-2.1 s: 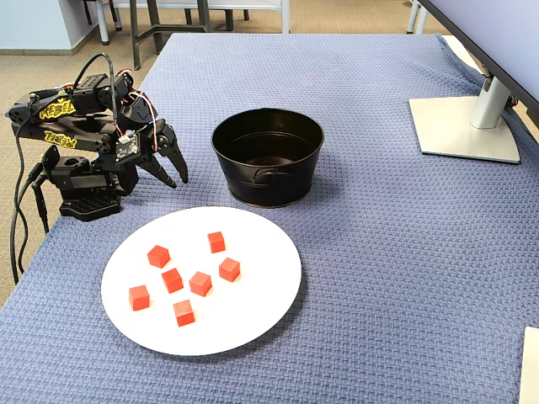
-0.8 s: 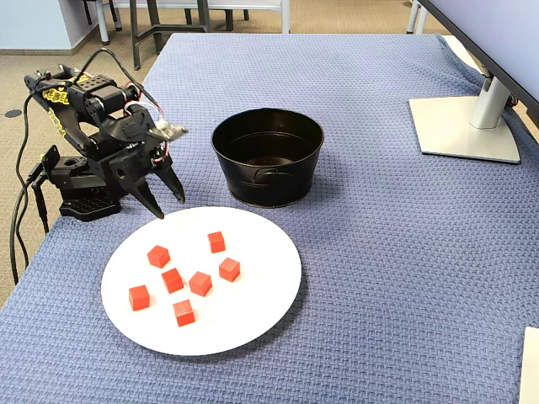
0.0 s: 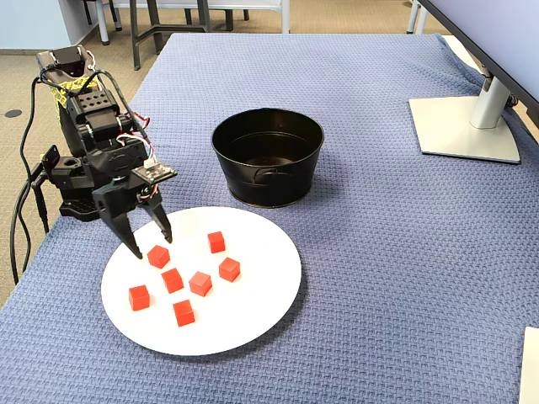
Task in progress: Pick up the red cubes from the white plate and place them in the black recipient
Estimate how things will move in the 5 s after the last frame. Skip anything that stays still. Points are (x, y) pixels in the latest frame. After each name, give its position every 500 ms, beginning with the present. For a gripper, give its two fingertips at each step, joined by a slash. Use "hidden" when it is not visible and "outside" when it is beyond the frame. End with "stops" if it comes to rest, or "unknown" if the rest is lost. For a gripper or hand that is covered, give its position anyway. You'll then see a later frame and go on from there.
red cube: (158, 257) (158, 257) (159, 257) (158, 259) (155, 260) (154, 260) (154, 260) (154, 260) (154, 259) (156, 252) (195, 194)
gripper: (146, 261)/(163, 252) (153, 260)/(169, 250) (161, 259)/(175, 247) (162, 264)/(176, 252) (159, 256)/(173, 245) (156, 262)/(173, 250) (132, 271)/(159, 264) (145, 269)/(171, 263) (150, 272)/(170, 267) (153, 263)/(157, 262) (177, 176)/(180, 175)

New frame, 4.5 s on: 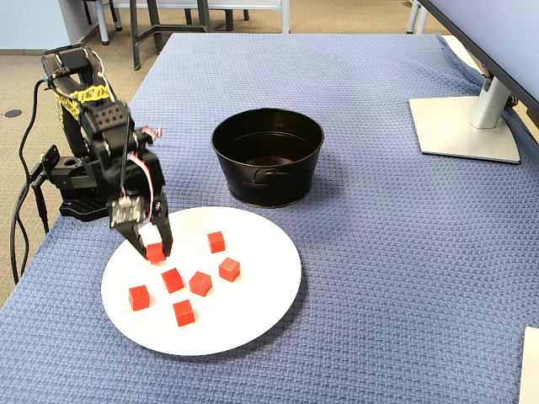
red cube: (156, 252) (195, 194) (234, 135) hidden hidden hidden hidden hidden hidden hidden hidden
red cube: (216, 242) (216, 242) (216, 242) (216, 242) (216, 242) (216, 242) (216, 242) (216, 242) (215, 242) (211, 226) (212, 155)
gripper: (153, 263)/(157, 262) (177, 176)/(180, 175) (238, 138)/(240, 137) (233, 128)/(259, 111) (192, 224)/(218, 215) (196, 239)/(220, 225) (203, 241)/(225, 229) (209, 246)/(229, 238) (209, 250)/(226, 245) (211, 243)/(214, 242) (211, 150)/(214, 149)

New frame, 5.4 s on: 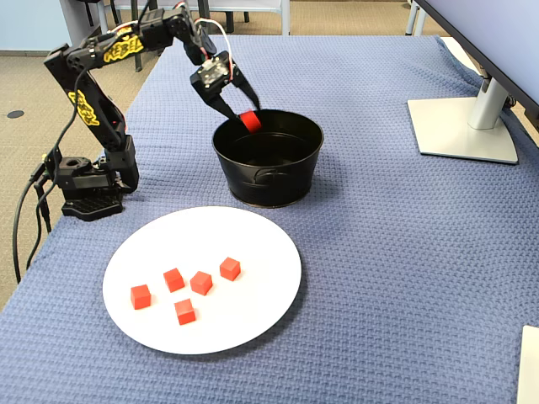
red cube: (250, 122) (286, 164) stops
red cube: (173, 280) (173, 280) (173, 280) (173, 280) (173, 280) (170, 282) (198, 242) (227, 201) (247, 168) (240, 163) (240, 163)
gripper: (247, 121)/(253, 116) (206, 174)/(234, 159) (166, 251)/(194, 239) (164, 278)/(189, 266) (162, 289)/(187, 277) (165, 296)/(172, 292) (181, 216)/(184, 215) (233, 140)/(236, 138) (230, 135)/(263, 113) (156, 230)/(164, 227) (151, 266)/(179, 262)

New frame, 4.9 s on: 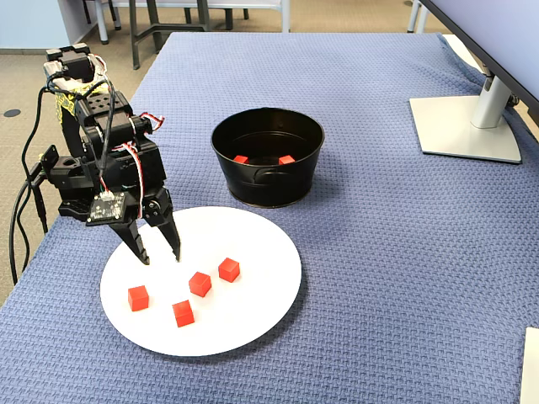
red cube: (139, 298) (139, 298) (139, 298) (139, 298) (139, 298) (139, 298) (139, 298) (136, 285) (129, 253) (211, 148) (259, 124)
gripper: (152, 267)/(166, 265) (134, 281)/(167, 275) (130, 267)/(140, 280) (133, 268)/(133, 286) (137, 282)/(138, 302) (139, 288)/(140, 308) (140, 293)/(142, 310) (140, 294)/(140, 297) (131, 250)/(131, 252) (211, 153)/(213, 153) (250, 116)/(260, 110)

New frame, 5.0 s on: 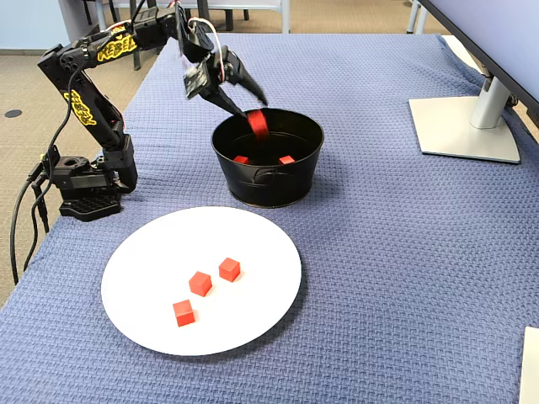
red cube: (259, 124) (265, 138) (271, 152) stops
gripper: (250, 116)/(260, 110) (218, 131)/(238, 118) (207, 218)/(231, 210) (195, 261)/(220, 249) (206, 271)/(231, 257) (222, 273)/(243, 258) (231, 271)/(249, 258) (239, 285)/(255, 270) (242, 283)/(259, 268) (238, 283)/(254, 268) (234, 277)/(250, 263)

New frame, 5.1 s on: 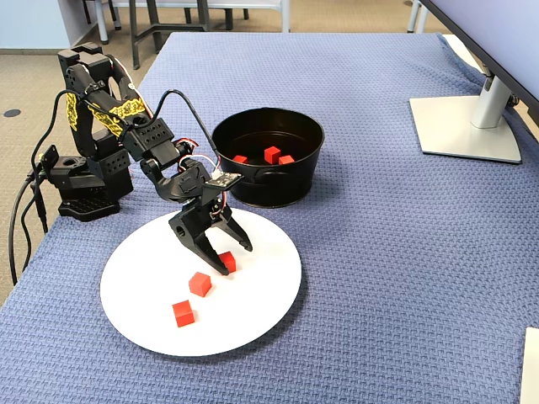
red cube: (272, 155) (272, 155) (272, 155) (272, 155) (272, 155) (272, 155) (272, 155) (287, 157) stops
red cube: (226, 263) (224, 261) (224, 262) (223, 263) (239, 222) (254, 181) (269, 141) (254, 167) stops
gripper: (233, 276)/(250, 261) (227, 277)/(244, 263) (222, 275)/(236, 263) (222, 274)/(228, 269) (217, 248)/(224, 243) (239, 157)/(245, 152) (257, 111)/(278, 91) (218, 218)/(250, 197) (194, 291)/(228, 271) (200, 304)/(230, 284) (207, 304)/(234, 285)

